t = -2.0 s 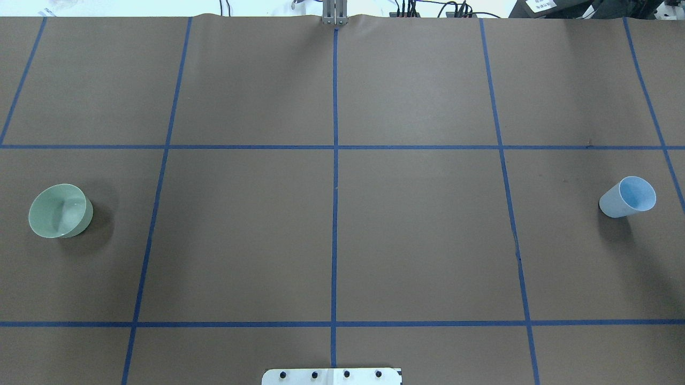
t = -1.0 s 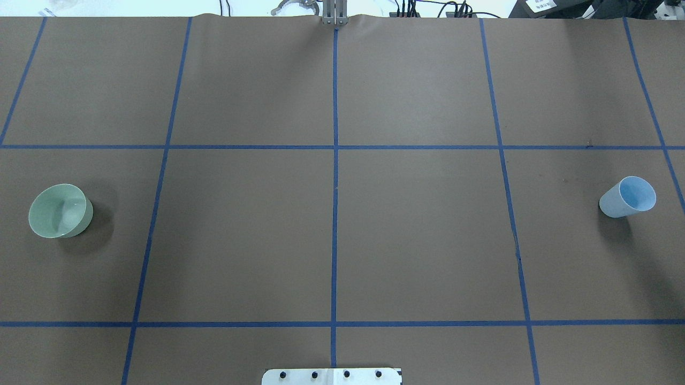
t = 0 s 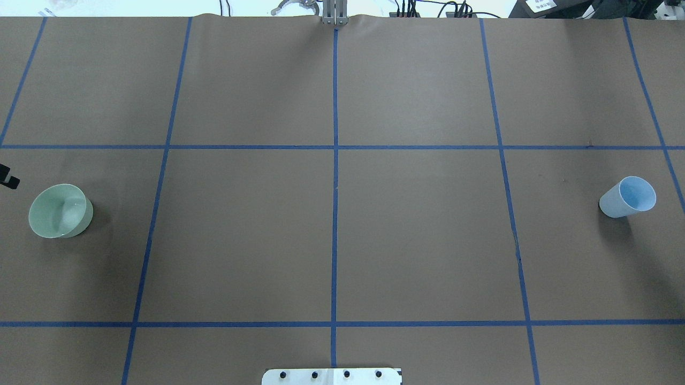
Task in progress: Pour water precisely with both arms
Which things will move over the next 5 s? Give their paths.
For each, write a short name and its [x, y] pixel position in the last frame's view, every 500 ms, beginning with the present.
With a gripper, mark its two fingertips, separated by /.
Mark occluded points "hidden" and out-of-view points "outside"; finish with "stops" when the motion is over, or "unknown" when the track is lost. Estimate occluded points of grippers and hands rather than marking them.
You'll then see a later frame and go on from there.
pale green bowl: [61, 211] [61, 211] [61, 211] [70, 210] [109, 183] [202, 180] [294, 189] [342, 199] [342, 199] [337, 200] [329, 202]
robot's left gripper: outside/[13, 185] [5, 199]/[38, 204] [31, 211]/[49, 214] [52, 209]/[53, 209] [90, 181]/[91, 181] [175, 174]/[176, 174] [281, 192]/[282, 192] [317, 203]/[318, 203] [316, 203]/[317, 203] [311, 204]/[312, 204] [300, 206]/[310, 205]
robot's right gripper: outside outside outside outside outside outside [679, 171]/outside [678, 174]/outside [677, 174]/outside [677, 174]/outside [673, 178]/outside

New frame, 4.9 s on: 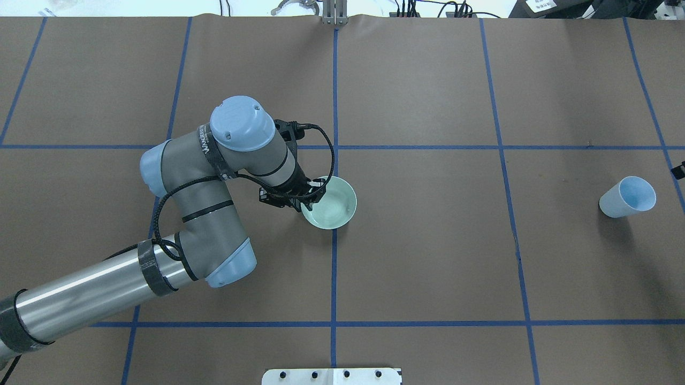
robot's left gripper: [302, 206]/[308, 206] [287, 205]/[325, 199] [287, 203]/[326, 196] [287, 202]/[326, 195] stops
robot's right gripper: [674, 177]/outside outside outside outside [669, 213]/outside [649, 218]/[670, 192] [639, 218]/[660, 194] [628, 216]/[650, 192] [624, 214]/[646, 191] [610, 211]/[632, 188] [607, 209]/[627, 187]

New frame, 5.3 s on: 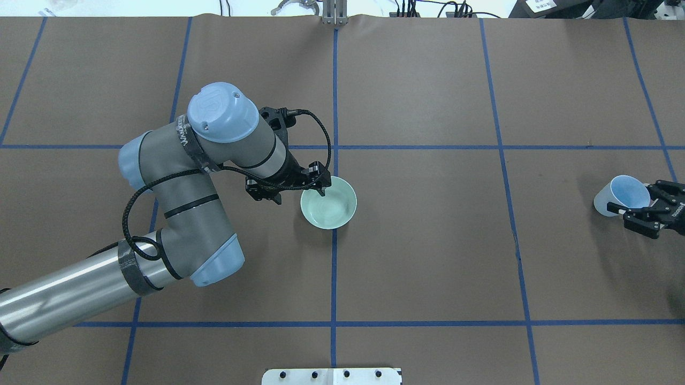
light blue cup: [622, 196] [603, 180] [524, 145] [428, 165] [373, 184] [357, 191] [357, 197] [358, 200] [362, 199] stops
robot's left gripper: [282, 198]/[321, 191] [273, 191]/[313, 183] [228, 167]/[267, 159] [184, 154]/[222, 148] [159, 147]/[197, 144] [158, 147]/[196, 143] [158, 148]/[195, 144] stops
robot's right gripper: [605, 205]/[622, 187] [568, 173]/[586, 156] [504, 143]/[528, 127] [402, 172]/[430, 153] [351, 200]/[377, 179] [340, 204]/[364, 182] [345, 209]/[363, 184] [348, 210]/[361, 183] [354, 212]/[365, 182] stops

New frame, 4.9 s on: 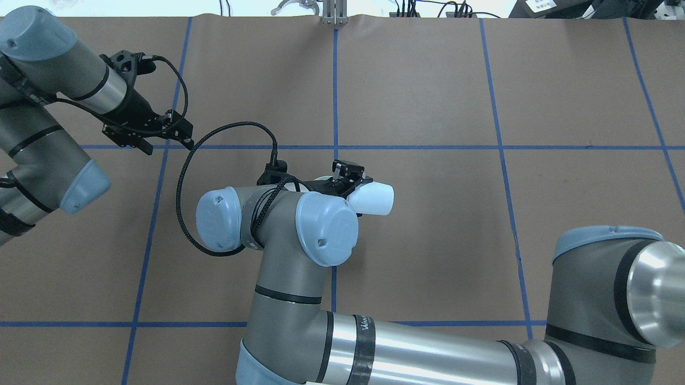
light blue cup: [365, 198] [358, 199] [384, 185] [422, 178] [475, 173] [529, 174] [603, 185] [612, 189] [610, 192] stops
robot's right gripper: [358, 212]/[367, 181] [346, 208]/[359, 180] [365, 196]/[388, 172] [404, 191]/[434, 175] [469, 183]/[500, 171] [541, 180]/[568, 170] [589, 191]/[612, 181] [595, 193]/[618, 184] [593, 195]/[617, 185] [594, 198]/[625, 186] [606, 200]/[636, 187]

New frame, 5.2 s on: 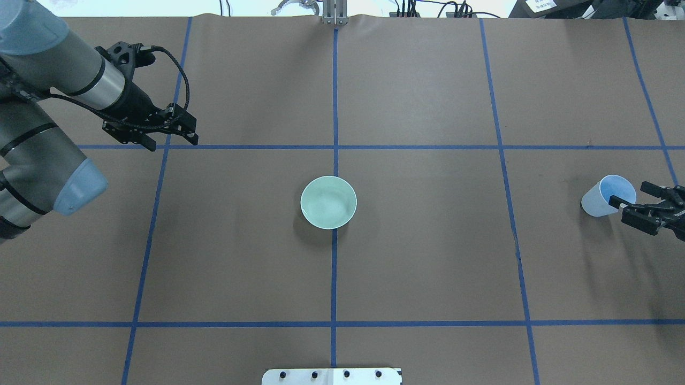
pale green bowl: [329, 202] [329, 202] [329, 202] [329, 202] [333, 203] [337, 199] [275, 198] [210, 198] [144, 197] [68, 192] [49, 191]
robot's left gripper: [156, 147]/[195, 142] [165, 151]/[204, 142] [235, 178]/[275, 169] [284, 196]/[322, 191] [303, 204]/[320, 202] [310, 201]/[311, 201] [284, 180]/[285, 180] [184, 184]/[184, 184] [97, 197]/[98, 197] [29, 191]/[30, 191] [16, 188]/[17, 188]
robot's right gripper: [609, 199]/[639, 187] [630, 183]/[660, 172] [664, 144]/outside outside outside outside outside stops

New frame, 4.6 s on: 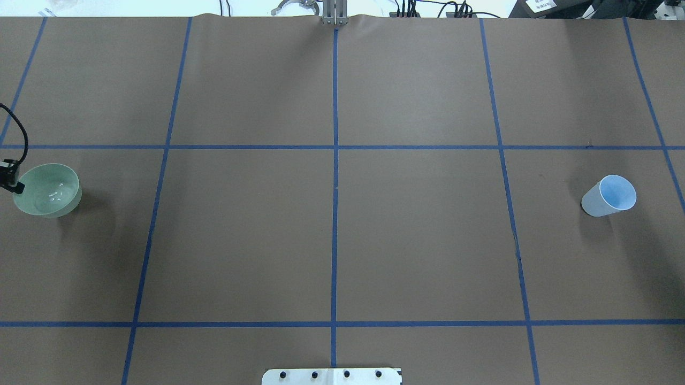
robot's left gripper: [21, 190]/[21, 190] [18, 188]/[19, 188] [19, 188]/[25, 188] [4, 185]/[38, 184] outside/[2, 144] outside outside outside outside stops

